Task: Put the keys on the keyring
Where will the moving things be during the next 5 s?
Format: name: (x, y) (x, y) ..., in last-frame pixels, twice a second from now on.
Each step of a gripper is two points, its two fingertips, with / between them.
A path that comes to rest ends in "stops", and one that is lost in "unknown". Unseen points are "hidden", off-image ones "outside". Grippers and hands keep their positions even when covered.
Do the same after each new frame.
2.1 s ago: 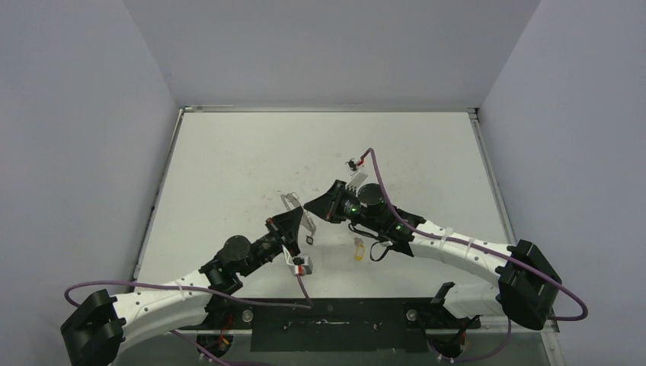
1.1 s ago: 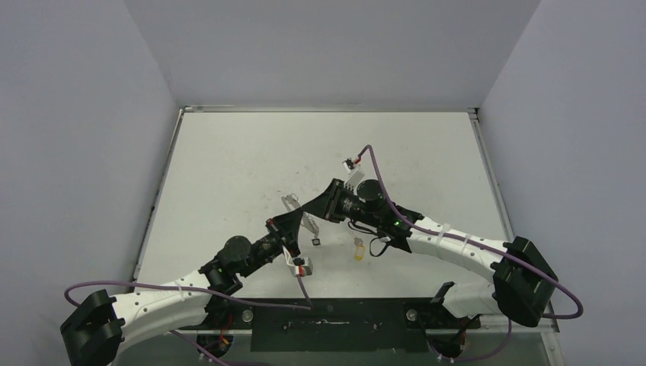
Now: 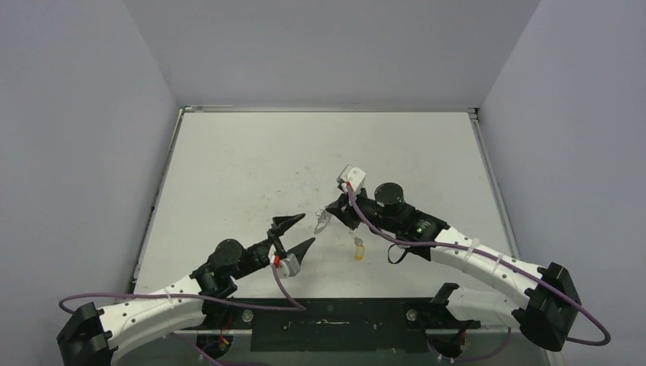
large metal keyring plate: (322, 221) (318, 240) (317, 249) (323, 248) (324, 254) (328, 253) (333, 259) (330, 244) (324, 238) stops
key with black tag: (320, 214) (312, 234) hidden hidden hidden hidden hidden hidden (330, 219) stops
robot's left gripper: (305, 215)/(314, 236) (293, 213)/(304, 228) (307, 233)/(311, 243) (311, 251)/(312, 254) (309, 244)/(312, 255) (306, 236)/(310, 246) (319, 254)/(320, 263) (337, 265)/(336, 271) (333, 251)/(334, 260) (313, 237)/(316, 247) (319, 252)/(319, 261)
robot's right gripper: (327, 208)/(329, 206) (323, 233)/(324, 232) (318, 250)/(319, 248) (327, 251)/(328, 249) (328, 249)/(329, 247) (330, 259)/(331, 257) (334, 267)/(335, 266) (338, 257)/(339, 255) (332, 250)/(333, 248) (323, 252)/(323, 250) (319, 254)/(320, 252)

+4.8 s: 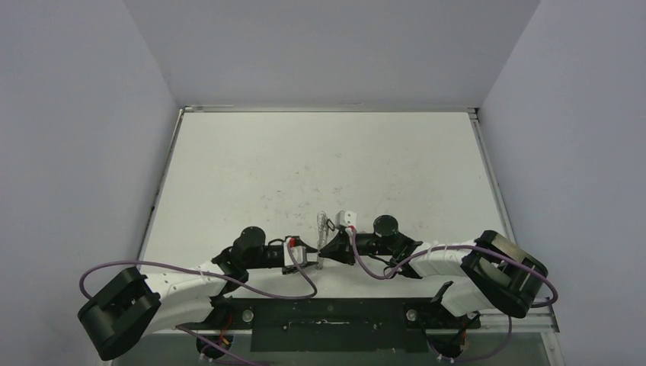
large metal keyring plate: (322, 240) (323, 242) (323, 247) (324, 252) (329, 252) (328, 251) (324, 249) (319, 248) (313, 250) stops
key with black tag: (330, 224) (328, 223) hidden hidden hidden (341, 240) (338, 240) (333, 239) (327, 235) stops
robot's left gripper: (317, 251)/(318, 261) (319, 250)/(319, 257) (316, 248)/(317, 256) (316, 254)/(316, 261) (321, 258)/(321, 264) (326, 261)/(326, 267) (327, 259)/(327, 262) (323, 255)/(323, 257) (317, 259)/(318, 262) (316, 261)/(316, 263) (313, 264)/(314, 267)
robot's right gripper: (319, 253)/(319, 251) (319, 253)/(319, 251) (319, 254)/(320, 252) (324, 262)/(324, 260) (325, 263)/(325, 261) (326, 264)/(326, 262) (328, 263)/(329, 258) (335, 256)/(339, 240) (322, 265)/(323, 253) (322, 269)/(322, 261) (320, 270)/(319, 260)

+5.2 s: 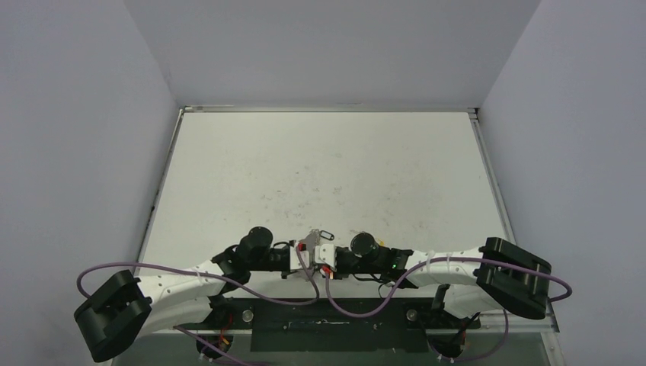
large metal keyring plate: (310, 253) (311, 252) (314, 249) (316, 249) (319, 250) (325, 258) stops
robot's left gripper: (316, 261)/(316, 264) (317, 260)/(317, 262) (312, 254)/(313, 265) (314, 250)/(316, 258) (310, 247)/(313, 261) (313, 253)/(315, 266) (313, 246)/(316, 259) (313, 253)/(316, 266) stops
robot's right gripper: (315, 268)/(315, 259) (317, 264)/(317, 261) (323, 255)/(323, 253) (318, 256)/(318, 254) (320, 256)/(321, 253) (332, 271)/(335, 262) (333, 262)/(337, 250) (333, 269)/(333, 262) (337, 277)/(335, 271) (334, 274)/(332, 267) (331, 272)/(330, 269)

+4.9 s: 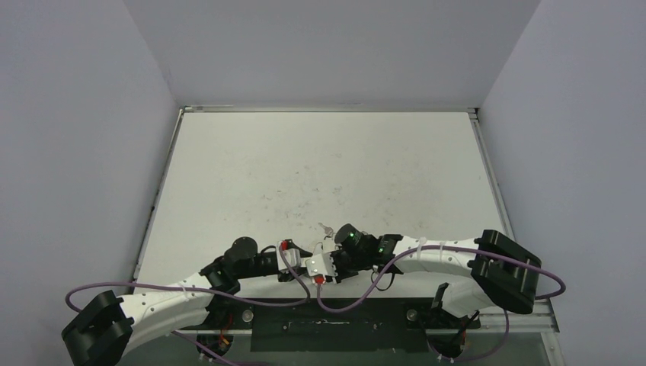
large metal keyring plate: (323, 261) (322, 263) (320, 260) (322, 259) (321, 258) (321, 257) (321, 254) (319, 252) stops
key with yellow tag: hidden hidden hidden hidden hidden hidden (372, 240) (372, 240) (372, 240) (365, 242) (354, 245)
robot's left gripper: (312, 255)/(314, 267) (312, 257)/(314, 268) (315, 267)/(317, 276) (322, 265)/(324, 273) (326, 268)/(326, 273) (330, 267)/(330, 272) (328, 264)/(329, 266) (321, 257)/(322, 260) stops
robot's right gripper: (331, 273)/(329, 268) (329, 271)/(328, 268) (336, 265)/(338, 245) (340, 248)/(350, 225) (341, 248)/(351, 226) (342, 246)/(352, 224) (353, 224)/(377, 211) (370, 225)/(383, 226) (365, 230)/(371, 231) (367, 235)/(371, 236) (369, 234)/(371, 234)

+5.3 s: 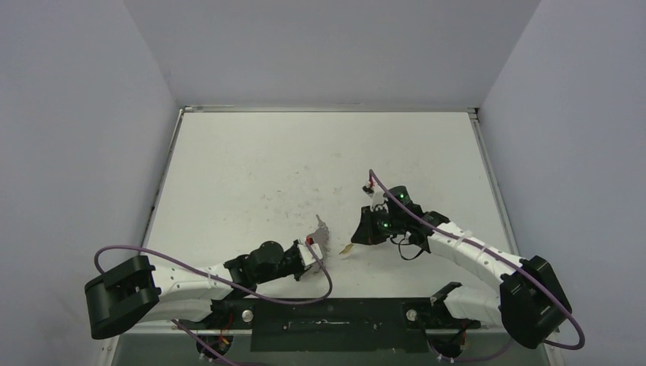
large metal keyring plate: (317, 248) (319, 248) (319, 248) (320, 248) (320, 248) (319, 248) (319, 249) (317, 252) (318, 258) (318, 262) (318, 263)
key with black tag: (321, 222) (321, 222) (321, 222) (321, 222) (321, 222) (321, 222) (321, 222) (319, 227) (316, 235) (314, 242) (314, 242)
key with yellow tag: (347, 248) (334, 257) (331, 260) (332, 261) (331, 261) (329, 262) (330, 263) (323, 265) stops
robot's right gripper: (353, 240)/(354, 239) (337, 252)/(338, 251) (330, 253)/(331, 252) (329, 255)/(330, 254) (333, 254)/(334, 253) (329, 254)/(334, 249) (335, 246)/(344, 236) (340, 251)/(347, 235) (330, 262)/(332, 244) (328, 265)/(329, 248) (323, 263)/(323, 253)

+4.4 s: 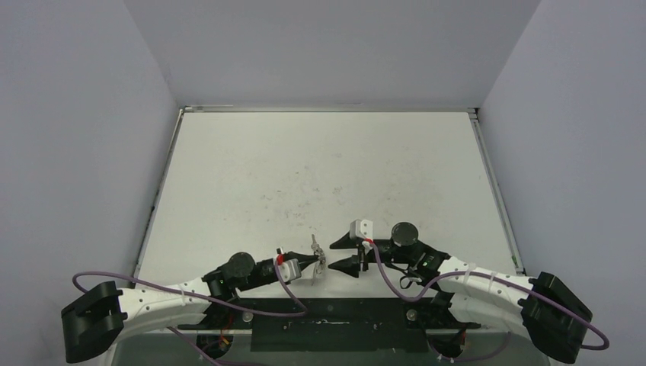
key with yellow tag: (321, 262) (322, 262) (326, 264) (338, 270) (343, 271) (337, 273) (335, 274) (332, 271) (330, 271) (327, 269) (325, 264)
robot's left gripper: (318, 256)/(319, 258) (318, 256)/(319, 258) (322, 255)/(323, 258) (336, 256)/(336, 259) (336, 263)/(337, 266) (331, 262)/(332, 264) (329, 262)/(330, 264) (329, 260)/(330, 262) (328, 261)/(329, 263) (325, 260)/(326, 263) (320, 260)/(321, 262)
robot's right gripper: (328, 265)/(329, 248) (323, 263)/(323, 253) (328, 260)/(329, 246) (339, 262)/(341, 248) (343, 263)/(345, 252) (339, 266)/(340, 257) (334, 269)/(335, 265) (338, 261)/(340, 253) (334, 263)/(335, 255) (328, 261)/(330, 250) (330, 260)/(332, 246)

